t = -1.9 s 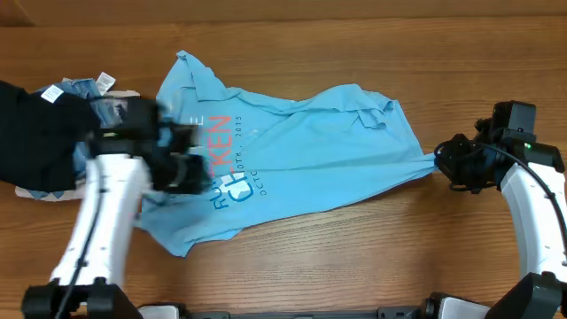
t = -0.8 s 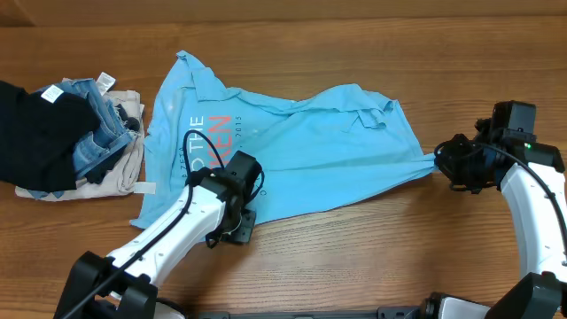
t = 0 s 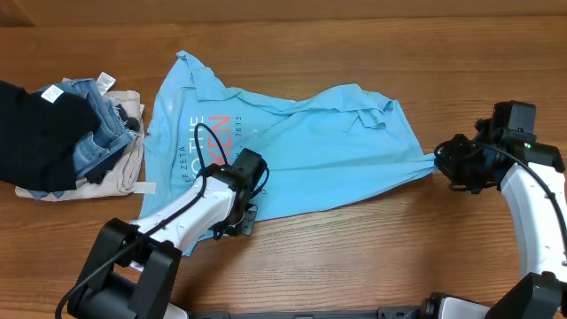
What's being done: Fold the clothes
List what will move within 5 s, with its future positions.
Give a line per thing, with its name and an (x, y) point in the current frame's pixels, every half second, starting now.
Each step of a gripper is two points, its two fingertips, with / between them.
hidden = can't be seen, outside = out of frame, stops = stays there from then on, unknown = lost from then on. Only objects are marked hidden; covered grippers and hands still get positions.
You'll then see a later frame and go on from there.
light blue t-shirt: (264, 154) (264, 157) (266, 156) (268, 154) (268, 154) (268, 154) (262, 150) (273, 147) (302, 160) (323, 167) (310, 160)
robot's left gripper: (230, 227)/(231, 227) (234, 229)/(234, 229) (221, 228)/(224, 228) (257, 217)/(268, 224) (270, 225)/(285, 240) (277, 225)/(280, 229) (254, 219)/(255, 219) (223, 172)/(223, 172) (186, 133)/(186, 133) (148, 103)/(148, 103) (151, 121)/(151, 121)
robot's right gripper: (436, 164)/(436, 164) (436, 165)/(436, 165) (435, 165)/(436, 165) (435, 165)/(436, 165) (435, 165)/(436, 165) (435, 165)/(436, 165) (443, 157)/(443, 157) (446, 136)/(446, 136) (510, 106)/(511, 106) (525, 117)/(525, 117) (522, 124)/(522, 124)

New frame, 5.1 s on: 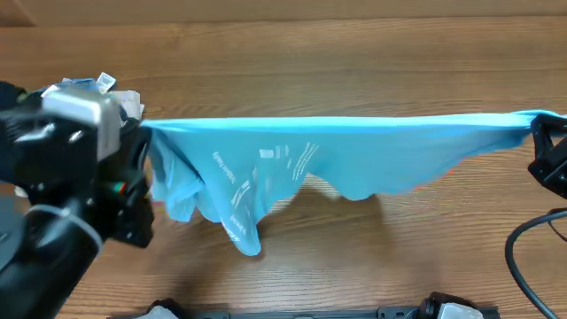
light blue t-shirt: (306, 158) (316, 181) (298, 192) (284, 198) (284, 198) (314, 183) (342, 173) (367, 167) (367, 167) (362, 164) (355, 159)
robot's left gripper: (144, 130)/(144, 130) (132, 136)/(132, 136) (227, 55)/(242, 60) (195, 54)/(233, 67) (137, 61)/(191, 72) (144, 60)/(196, 70) (170, 67)/(225, 79) (258, 110)/(279, 120) (270, 119)/(270, 119) (234, 65)/(235, 65) (193, 64)/(231, 72)
robot's right gripper: (521, 126)/(521, 126) (513, 127)/(513, 127) (470, 57)/(470, 57) (379, 118)/(404, 128) (356, 152)/(374, 156) (423, 117)/(423, 117) (486, 71)/(523, 93) (430, 92)/(457, 117) (433, 98)/(450, 115) (389, 136)/(391, 137) (386, 142)/(388, 143)

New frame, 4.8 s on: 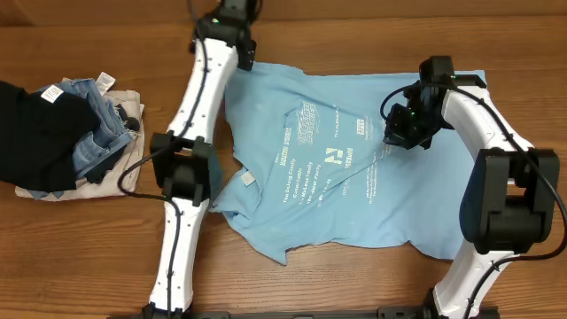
light blue t-shirt: (355, 159) (354, 159) (353, 158) (346, 155) (339, 152) stops
robot's left gripper: (199, 43)/(236, 54) (208, 100)/(238, 95) (230, 115)/(230, 115) (193, 72)/(212, 65) (151, 61)/(180, 51) (153, 104)/(198, 100) (205, 199)/(233, 194) (183, 221)/(194, 213) (204, 212)/(225, 205) (226, 219)/(250, 225) (184, 220)/(211, 218)
robot's right gripper: (386, 141)/(388, 142) (386, 143)/(388, 144) (386, 143)/(389, 144) (387, 143)/(391, 145) (385, 139)/(404, 147) (404, 118)/(437, 131) (404, 120)/(437, 134) (404, 122)/(436, 136) stops

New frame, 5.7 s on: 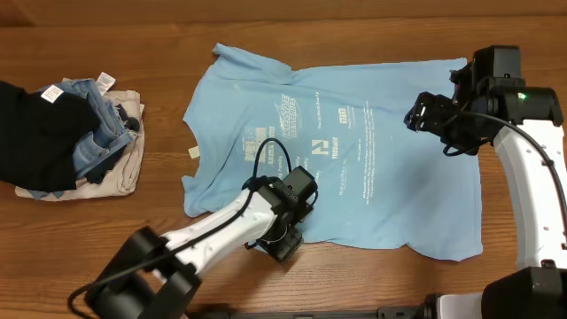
light blue t-shirt: (336, 153) (336, 153) (336, 153) (336, 155) (329, 158) (325, 160) (325, 160) (323, 162) (324, 154) stops
robot's left gripper: (265, 238)/(285, 254) (248, 236)/(267, 250) (264, 222)/(286, 235) (264, 246)/(273, 250) (262, 223)/(271, 228) (248, 207)/(256, 211) (267, 246)/(285, 256) (264, 268)/(264, 268) (262, 195)/(263, 195) (235, 201)/(273, 218) (265, 221)/(284, 232)

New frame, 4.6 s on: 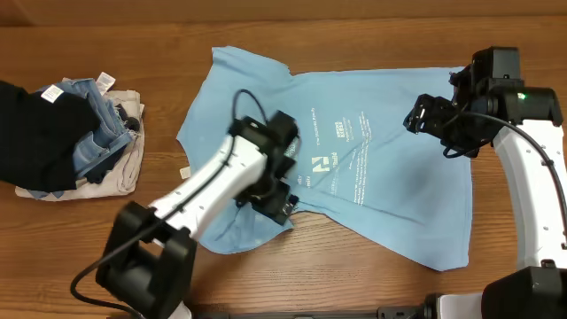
light blue t-shirt: (324, 152) (324, 152) (324, 152) (324, 152) (324, 151) (324, 150) (326, 142) (326, 143) (315, 138) (303, 134) (293, 136)
robot's left gripper: (244, 201)/(281, 220) (263, 223)/(282, 234) (236, 251)/(236, 251) (196, 251)/(196, 251) (200, 254)/(201, 254) (201, 254)/(201, 254) (190, 253)/(215, 251) (215, 149)/(216, 149) (221, 126)/(221, 126) (165, 97)/(165, 97) (167, 95)/(167, 95)
robot's right gripper: (403, 126)/(440, 141) (403, 125)/(440, 140) (403, 125)/(440, 141) (419, 132)/(453, 150) (428, 133)/(428, 133) (414, 120)/(414, 120) (417, 90)/(428, 98) (420, 98)/(437, 113) (397, 96)/(415, 108) (389, 133)/(413, 144) (413, 192)/(414, 192)

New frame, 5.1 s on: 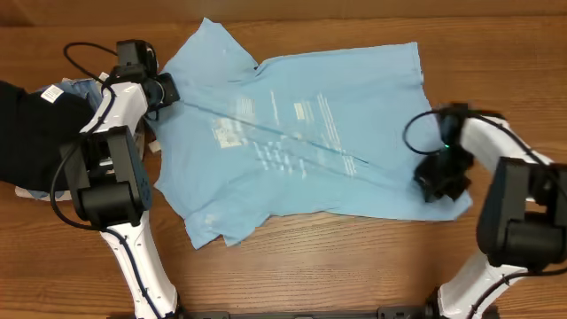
light blue t-shirt: (291, 136) (296, 136) (296, 136) (296, 136) (295, 142) (291, 157) (291, 159) (291, 159) (294, 158) (310, 156) (340, 152)
robot's left gripper: (167, 96)/(167, 96) (160, 92)/(179, 88) (169, 94)/(191, 91) (220, 231)/(252, 229) (231, 270)/(231, 270) (225, 298)/(226, 298) (224, 270)/(237, 262) (272, 159)/(290, 163) (275, 143)/(296, 150) (275, 144)/(297, 151) (238, 132)/(255, 134)
robot's right gripper: (428, 200)/(428, 200) (443, 174)/(457, 186) (432, 143)/(453, 162) (430, 142)/(452, 164) (430, 142)/(452, 164) (430, 142)/(453, 163) (434, 139)/(445, 150) (391, 86)/(392, 87) (397, 77)/(398, 77) (458, 85)/(459, 85) (446, 71)/(463, 83)

